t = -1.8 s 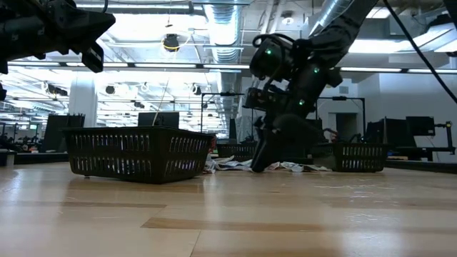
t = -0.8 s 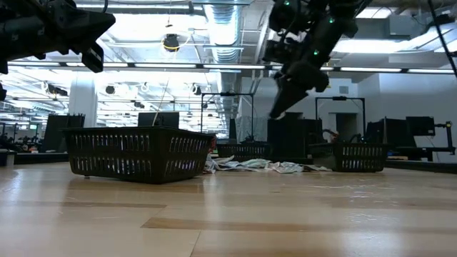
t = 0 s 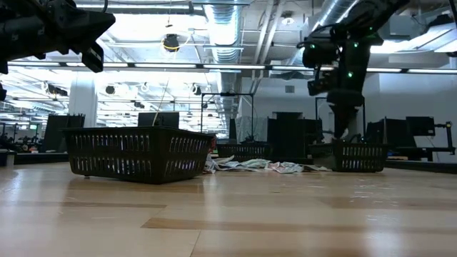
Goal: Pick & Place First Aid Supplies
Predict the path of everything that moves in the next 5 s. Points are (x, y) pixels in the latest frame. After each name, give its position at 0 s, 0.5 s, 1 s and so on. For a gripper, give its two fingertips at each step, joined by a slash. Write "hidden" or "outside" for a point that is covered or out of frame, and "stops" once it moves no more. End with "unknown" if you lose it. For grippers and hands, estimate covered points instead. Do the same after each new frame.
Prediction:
white printed wipe packet: (291, 167) (291, 167) (291, 167) (291, 167) (291, 167) (292, 166) (298, 162) (307, 160) (309, 166) stops
robot's right gripper: (336, 138)/(336, 138) (336, 145)/(336, 144) (317, 138)/(318, 138) (296, 126)/(296, 126) (298, 125)/(296, 124) (303, 137)/(302, 136) (310, 173)/(308, 171) (312, 181)/(310, 179) (306, 178)/(306, 178) (256, 130)/(256, 130) (271, 135)/(270, 135)

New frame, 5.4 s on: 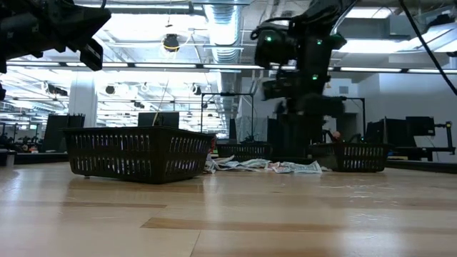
white printed wipe packet: (308, 168) (307, 168) (287, 117) (281, 102) (265, 98) (257, 101) (255, 115) hidden hidden hidden hidden
robot's right gripper: (293, 154)/(289, 152) (299, 171)/(298, 171) (278, 113)/(278, 113) (273, 99)/(273, 99) (260, 94)/(260, 94) (251, 99)/(251, 99) (252, 120)/(252, 120) (250, 120)/(252, 120) (247, 112)/(249, 112) (260, 127)/(259, 127) (272, 162)/(269, 161)

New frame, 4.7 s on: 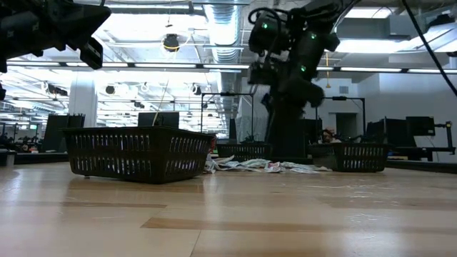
white and red sachet: (273, 168) (273, 168) (275, 168) (277, 168) (276, 167) (264, 157) (252, 136) (242, 115) (248, 119) hidden hidden
robot's left gripper: (110, 13)/(110, 13) (110, 12)/(110, 12) (110, 13)/(110, 12) (110, 12)/(110, 12) (110, 12)/(110, 12) (118, 21)/(118, 21) (121, 25)/(121, 25) stops
robot's right gripper: (267, 141)/(265, 141) (274, 166)/(271, 164) (277, 170)/(273, 168) (283, 182)/(282, 182) (281, 182)/(281, 182) (266, 167)/(266, 167) (241, 130)/(241, 130) (236, 115)/(236, 115) (242, 113)/(242, 113) (246, 117)/(247, 117) (240, 117)/(241, 117)

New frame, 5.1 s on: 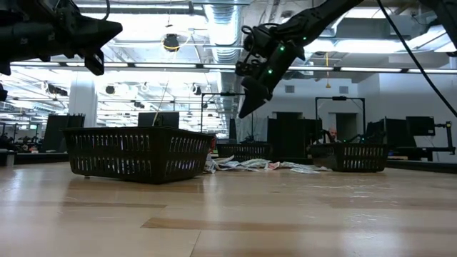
flat white packet: (304, 171) (304, 171) (304, 171) (304, 171) (304, 171) (304, 171) (304, 171) (303, 171) (299, 170) (295, 169) (290, 164)
robot's left gripper: (122, 29)/(122, 28) (123, 45)/(123, 44) (123, 54)/(122, 53) (123, 53)/(123, 52) (123, 51)/(123, 51) (122, 49)/(122, 49) stops
robot's right gripper: (239, 117)/(240, 117) (238, 119)/(239, 119) (248, 112)/(248, 112) (289, 106)/(288, 106) (292, 124)/(290, 125) (303, 155)/(298, 157) (311, 184)/(307, 184) (309, 187)/(308, 187) (286, 139)/(286, 139) (282, 103)/(282, 103) (305, 175)/(299, 175)

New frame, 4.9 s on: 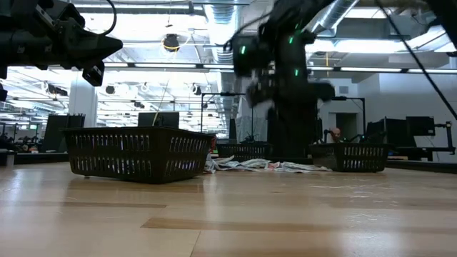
flat white packet: (293, 169) (284, 149) (275, 130) (258, 88) (252, 86) hidden hidden hidden hidden hidden hidden
robot's right gripper: (298, 152)/(294, 153) (307, 191)/(303, 190) (279, 129)/(279, 129) (261, 74)/(261, 74) (260, 76)/(259, 76) (245, 121)/(245, 121) (254, 139)/(254, 139) (254, 142)/(255, 141) (251, 123)/(252, 123) (279, 89)/(280, 90) (282, 80)/(283, 81)

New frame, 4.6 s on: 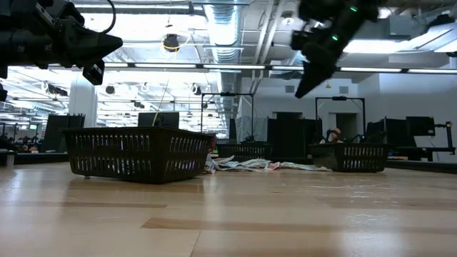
red and white ointment packet: (273, 166) (273, 166) (273, 166) (272, 167) (271, 167) (269, 167) (265, 147) (256, 107) (257, 109) (255, 104) (253, 115)
robot's right gripper: (295, 97)/(296, 97) (275, 86)/(276, 86) (265, 134)/(265, 133) (268, 162)/(269, 161) (270, 165)/(271, 161) (276, 185)/(277, 182) (277, 182)/(277, 182) (258, 100)/(258, 100) (259, 101)/(259, 101) (256, 96)/(256, 96) (258, 96)/(258, 96)

